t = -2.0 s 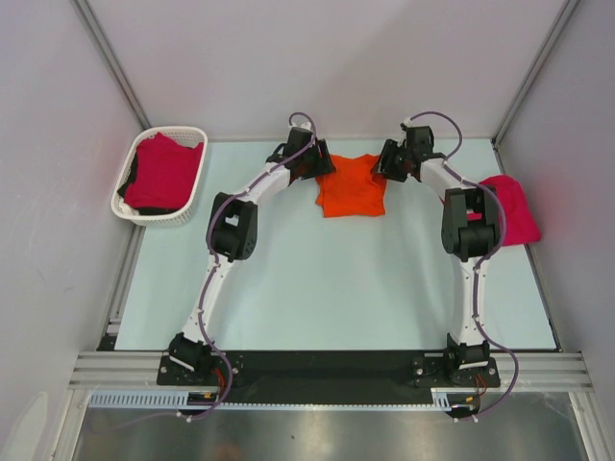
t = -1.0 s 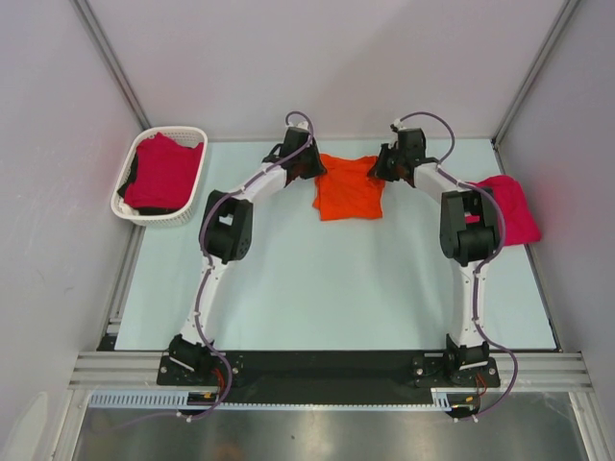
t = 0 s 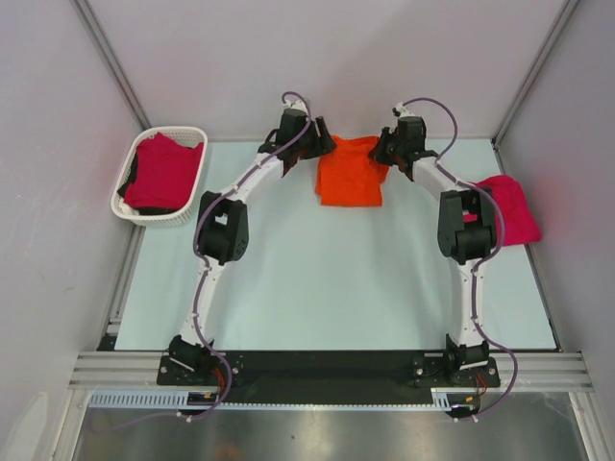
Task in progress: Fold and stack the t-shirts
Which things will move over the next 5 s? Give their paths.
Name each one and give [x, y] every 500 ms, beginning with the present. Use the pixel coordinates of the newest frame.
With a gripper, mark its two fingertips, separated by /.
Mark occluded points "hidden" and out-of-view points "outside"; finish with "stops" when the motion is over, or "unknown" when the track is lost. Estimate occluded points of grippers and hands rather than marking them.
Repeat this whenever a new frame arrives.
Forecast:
orange t-shirt: [351, 171] [355, 173] [356, 173] [356, 173] [355, 173] [354, 177] [381, 185] [427, 198] [463, 206] [489, 206] [498, 205]
robot's left gripper: [318, 150]/[335, 145] [304, 177]/[329, 171] [306, 177]/[331, 170] [303, 183]/[328, 177] [302, 184]/[327, 178] [301, 185]/[326, 178] [301, 183]/[327, 177] [306, 177]/[330, 171] [309, 180]/[333, 174] stops
robot's right gripper: [372, 155]/[372, 155] [369, 159]/[394, 165] [394, 150]/[418, 160] [376, 162]/[395, 173] [366, 161]/[382, 170] [375, 176]/[375, 176] [404, 175]/[404, 175] [442, 179]/[442, 179] [480, 183]/[480, 183] [526, 204]/[526, 204] [519, 191]/[542, 196]

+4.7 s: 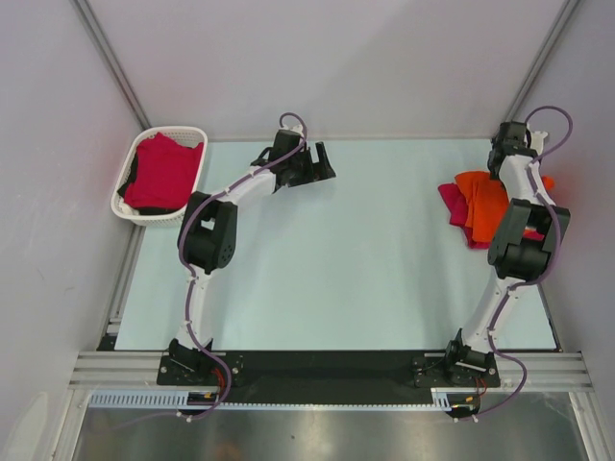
robot's left gripper: [310, 181]/[335, 175] [310, 182]/[335, 177] [315, 190]/[328, 188] [320, 194]/[321, 194] [306, 175]/[328, 171] [301, 179]/[327, 175] [299, 186]/[325, 182] stops
robot's right gripper: [532, 196]/[533, 196] [515, 197]/[544, 202] [510, 174]/[510, 174] [503, 195]/[503, 195] [473, 199]/[473, 199] [481, 161]/[481, 161] [469, 187]/[469, 187] [472, 179]/[472, 179] [462, 189]/[462, 189] [462, 179]/[462, 179] [470, 154]/[470, 154]

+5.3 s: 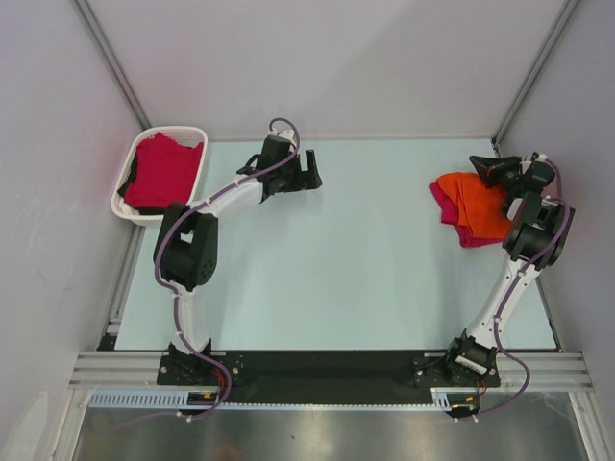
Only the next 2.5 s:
robot's right gripper: [473, 157]/[473, 157] [476, 160]/[476, 160] [473, 172]/[473, 172] [463, 141]/[463, 141] [429, 188]/[429, 188] [399, 179]/[399, 184]

